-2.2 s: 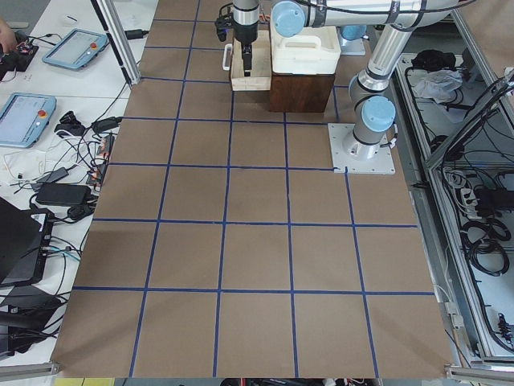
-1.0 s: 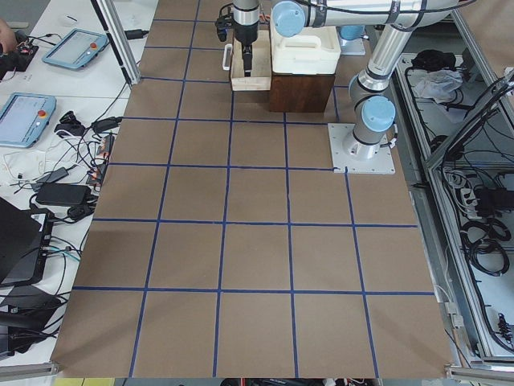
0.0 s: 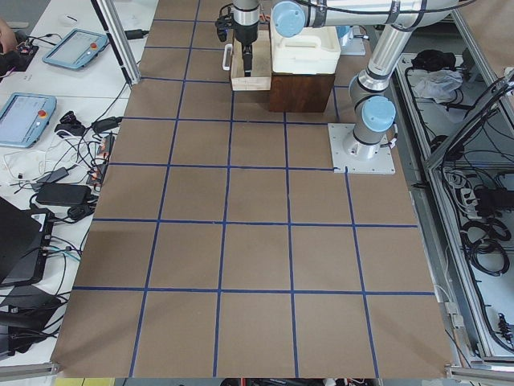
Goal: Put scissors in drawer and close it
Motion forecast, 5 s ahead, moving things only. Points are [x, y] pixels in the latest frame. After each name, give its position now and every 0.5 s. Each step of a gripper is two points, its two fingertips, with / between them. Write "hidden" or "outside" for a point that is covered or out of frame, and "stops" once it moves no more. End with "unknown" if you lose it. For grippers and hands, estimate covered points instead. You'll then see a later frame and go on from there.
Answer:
robot's right gripper: outside outside [270, 4]/[255, 4] [268, 9]/[254, 9] [268, 10]/[255, 11] [267, 11]/[257, 12] [265, 12]/[259, 12] [264, 11]/[259, 12] [260, 5]/[255, 5] outside outside

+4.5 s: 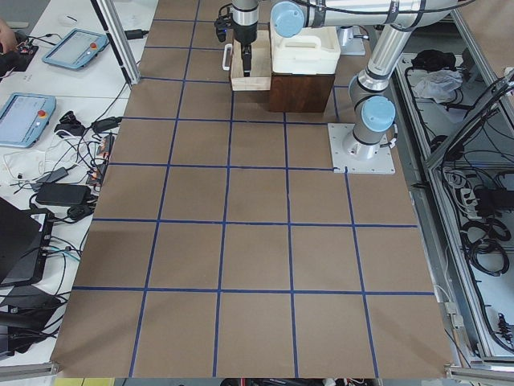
orange-handled scissors: hidden hidden hidden hidden hidden [252, 47] [252, 52] [252, 55] [252, 59] [252, 62] [252, 65]
robot's right gripper: outside outside outside [241, 1]/[235, 1] [251, 28]/[244, 28] [255, 46]/[248, 46] [254, 51]/[248, 52] [254, 54]/[248, 54] [255, 55]/[248, 56] [255, 60]/[249, 60] [258, 58]/[246, 59]

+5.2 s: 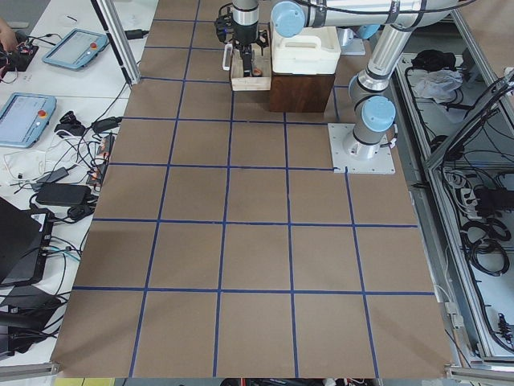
robot's left gripper: [247, 77]/[245, 61] [245, 77]/[243, 61] [241, 77]/[239, 61] [228, 79]/[228, 63] [217, 73]/[216, 58] [217, 72]/[214, 58] [218, 75]/[214, 62] [224, 78]/[220, 65] [227, 77]/[223, 64] [229, 75]/[225, 62] [233, 75]/[229, 63]
robot's right gripper: [261, 56]/[243, 57] [258, 44]/[239, 41] [255, 19]/[236, 12] outside outside outside outside outside outside outside outside

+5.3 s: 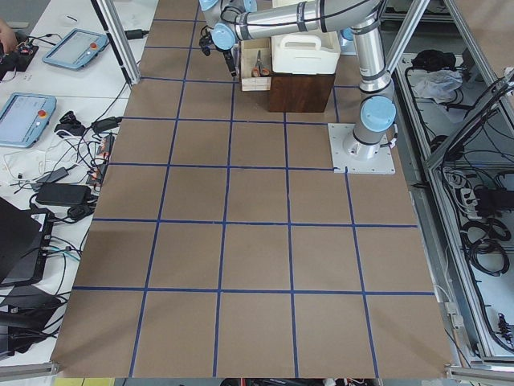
wooden drawer with white handle: [259, 61] [263, 61] [266, 61] [270, 61] [275, 61] [280, 61] [284, 61] stops
robot's left gripper: [235, 76]/[231, 63] [239, 76]/[234, 63] [243, 75]/[239, 64] [247, 75]/[243, 64] [251, 75]/[247, 64] [255, 73]/[251, 63] [260, 73]/[256, 63] [263, 72]/[259, 62] [262, 72]/[258, 62] [242, 72]/[238, 60] [222, 72]/[221, 57]

